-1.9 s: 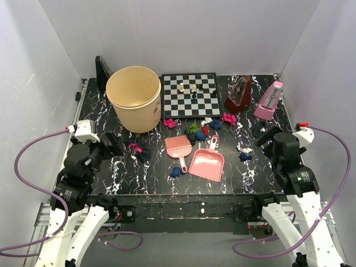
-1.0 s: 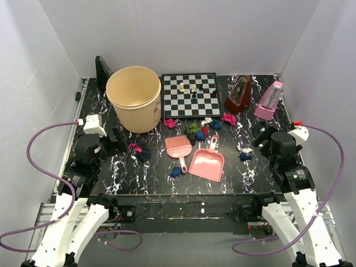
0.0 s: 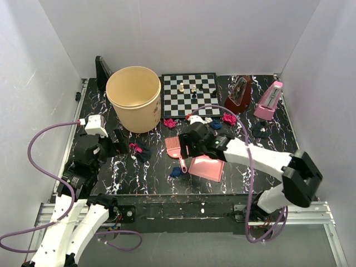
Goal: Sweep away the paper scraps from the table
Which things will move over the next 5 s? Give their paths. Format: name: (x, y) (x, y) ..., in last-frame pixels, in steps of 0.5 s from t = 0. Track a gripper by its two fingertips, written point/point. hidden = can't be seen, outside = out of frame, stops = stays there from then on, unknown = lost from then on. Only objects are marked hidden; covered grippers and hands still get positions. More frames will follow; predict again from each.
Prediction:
pink hand brush: (179, 150) (179, 150) (179, 150) (179, 150) (179, 150) (179, 150) (179, 150) (179, 150) (179, 150) (178, 142) (178, 132)
robot's left gripper: (107, 140)/(128, 137) (107, 140)/(127, 137) (118, 140)/(137, 137) (162, 157)/(181, 156) (174, 155)/(190, 152) (176, 160)/(187, 157) (171, 160)/(184, 156) (146, 147)/(159, 139) (135, 147)/(149, 138) (142, 150)/(156, 142) (166, 141)/(176, 135)
robot's right gripper: (182, 153)/(196, 150) (178, 160)/(189, 157) (178, 158)/(191, 154) (218, 129)/(233, 132) (227, 136)/(241, 139) (232, 137)/(246, 140) (227, 141)/(239, 144) (194, 161)/(203, 159) (180, 165)/(189, 162) (184, 162)/(188, 161) (184, 150)/(188, 149)

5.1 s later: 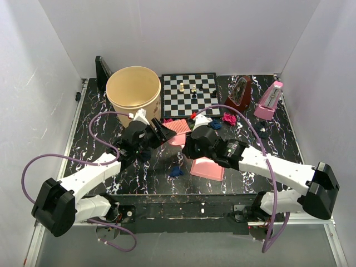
pink hand brush: (179, 132) (184, 137) (185, 113) (192, 112) (199, 113) (200, 117) (192, 132) (184, 152) (182, 152) stops
robot's left gripper: (170, 137)/(175, 133) (179, 134)/(179, 133) (179, 113)/(179, 113) (185, 112)/(185, 112) (193, 115)/(193, 115) (187, 121)/(188, 116) (162, 105)/(174, 104) (189, 123)/(198, 133) (196, 138)/(196, 139) (193, 141)/(193, 141) (190, 137)/(191, 137)
robot's right gripper: (184, 151)/(188, 149) (195, 145)/(209, 143) (202, 137)/(206, 138) (205, 132)/(206, 132) (208, 129)/(208, 129) (210, 131)/(211, 131) (207, 142)/(207, 142) (201, 156)/(201, 156) (201, 153)/(201, 153) (199, 155)/(199, 154) (197, 146)/(201, 142)

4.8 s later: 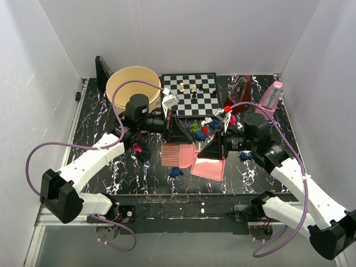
pink hand brush: (180, 155) (179, 152) (179, 150) (180, 149) (183, 145) (213, 133) (242, 136) (263, 139) (260, 139) (255, 138) (250, 136)
pink dustpan: (209, 162) (209, 162) (209, 162) (209, 162) (209, 162) (209, 162) (209, 162) (209, 162) (202, 158) (192, 152) (187, 150)
robot's left gripper: (192, 140)/(192, 140) (190, 136)/(190, 136) (189, 135)/(189, 136) (191, 133)/(191, 133) (191, 133)/(191, 133) (179, 126)/(191, 128) (201, 129)/(215, 135) (209, 132)/(223, 139) (210, 141)/(214, 143) (188, 124)/(192, 124) (166, 139)/(169, 135)
robot's right gripper: (198, 154)/(199, 153) (198, 143)/(201, 140) (198, 144)/(203, 139) (197, 146)/(198, 143) (199, 145)/(199, 145) (223, 136)/(224, 136) (262, 142)/(263, 143) (266, 143)/(267, 143) (264, 142)/(265, 143) (257, 142)/(259, 142) (255, 140)/(256, 141)

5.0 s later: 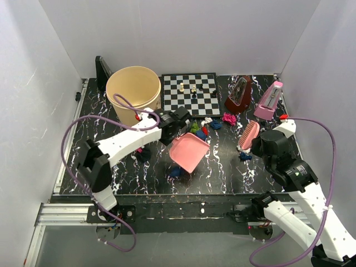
pink hand brush: (250, 136) (248, 136) (245, 136) (240, 137) (237, 138) stops
pink dustpan: (187, 150) (175, 158) (165, 165) (165, 165) (165, 165) (165, 165) (173, 169) (184, 158) (191, 147) (180, 144) (180, 145)
blue paper scrap: (176, 172) (176, 172) (176, 172) (176, 172) (176, 172) (176, 172) hidden hidden (183, 164) stops
small black paper scrap: hidden hidden (191, 138) (191, 138) (191, 138) (191, 138) (191, 138) hidden hidden hidden (184, 126)
robot's left gripper: (166, 139)/(169, 135) (147, 156)/(151, 150) (141, 144)/(159, 136) (153, 143)/(168, 156) (167, 145)/(174, 155) (174, 146)/(178, 154) (174, 157)/(174, 157) (181, 139)/(181, 139) (181, 139)/(181, 139) (162, 138)/(176, 138) (170, 142)/(186, 146)
robot's right gripper: (255, 140)/(256, 141) (255, 141)/(257, 141) (251, 141)/(252, 141) (246, 142)/(247, 143) stops

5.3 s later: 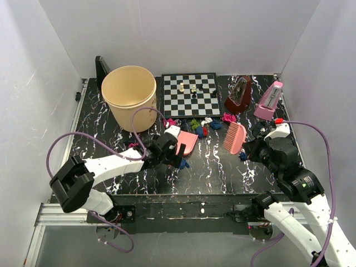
pink hand brush: (236, 139) (236, 139) (235, 140) (235, 140) (229, 138) (213, 137) (155, 148) (133, 139) (170, 132) (151, 153) (168, 153)
pink dustpan: (180, 145) (181, 144) (181, 143) (181, 143) (178, 134) (165, 121) (121, 104) (100, 101) (105, 101) (115, 104) (124, 105)
large dark paper scrap: (141, 151) (141, 151) (141, 151) (141, 151) (141, 151) (141, 151) (141, 151) (143, 153) (160, 159) (161, 159) hidden
magenta paper scrap: (135, 147) (135, 147) (135, 147) (135, 147) (135, 147) (135, 147) (135, 147) (139, 148) (173, 147) (179, 143) (180, 143)
robot's left gripper: (163, 153)/(180, 159) (170, 149)/(183, 153) (169, 154)/(179, 157) (173, 157)/(179, 159) (175, 151)/(179, 152) (157, 140)/(161, 140) (118, 130)/(122, 129) (100, 127)/(105, 127) (104, 127)/(109, 127) (113, 129)/(117, 130) (120, 129)/(124, 130)
robot's right gripper: (244, 144)/(245, 144) (244, 144)/(245, 144) (243, 144)/(244, 145) (242, 145)/(244, 145) (246, 143)/(247, 143) (220, 135)/(221, 136) (164, 143)/(165, 143) (141, 135)/(142, 136) (176, 127)/(177, 127) (152, 144)/(153, 143) (185, 142)/(187, 142)

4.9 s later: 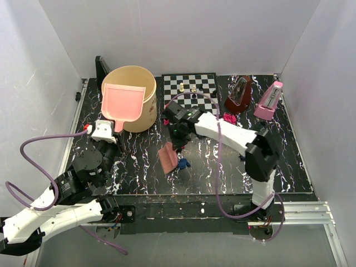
pink hand brush: (169, 156) (168, 140) (170, 130) (193, 122) (234, 118) hidden (224, 118) hidden (251, 131) (249, 120) (256, 142)
pink dustpan: (123, 105) (128, 107) (132, 108) (137, 109) (141, 111) (141, 110) (141, 110) (142, 111) (142, 111) (144, 112) (145, 113)
blue paper scrap: (183, 164) (206, 153) (215, 149) stops
large dark paper scrap: hidden (191, 149) (191, 149) (194, 153) (194, 154) stops
magenta paper scrap: (180, 144) (179, 143) (179, 142) (189, 140) (190, 140) (190, 140) (175, 145) (172, 146) stops
magenta paper scrap: (170, 123) hidden hidden (191, 120) (192, 120) (192, 120) (182, 123) stops
magenta paper scrap: (229, 118) hidden hidden (229, 118) (229, 118) (228, 118) (209, 130) (204, 133) stops
green paper scrap: hidden hidden (196, 124) (203, 125) (203, 124) (203, 124) (194, 128) (191, 129) stops
blue paper scrap: (200, 132) (200, 132) (200, 132) (204, 133) (206, 133) (206, 133) (196, 140) (193, 142) stops
red paper scrap: hidden (205, 131) (205, 131) (210, 132) (211, 132) (211, 132) (201, 140) (199, 141) stops
blue paper scrap: hidden (216, 125) (216, 125) (217, 125) (217, 125) (217, 125) (201, 132) (197, 133) stops
small black paper scrap: hidden (182, 131) (181, 131) hidden (189, 131) (189, 131) (175, 136) (172, 137) stops
black paper scrap: (260, 130) hidden hidden hidden (260, 130) hidden hidden (260, 130) hidden (221, 130) (221, 130)
robot's left gripper: (118, 129)/(122, 130) (124, 131)/(128, 132) (125, 132)/(129, 133) (129, 133)/(133, 134) (132, 134)/(136, 135) (131, 134)/(135, 135) (131, 133)/(135, 135) (132, 134)/(136, 135) (132, 134)/(136, 135) stops
robot's right gripper: (176, 148)/(177, 148) (184, 138)/(185, 138) (176, 126)/(177, 126) (200, 116)/(201, 117) (237, 110)/(238, 110) (228, 109)/(229, 109) (210, 119)/(211, 119) (256, 113)/(257, 112) (254, 125)/(255, 124) (252, 112)/(254, 112) (252, 136)/(253, 136)

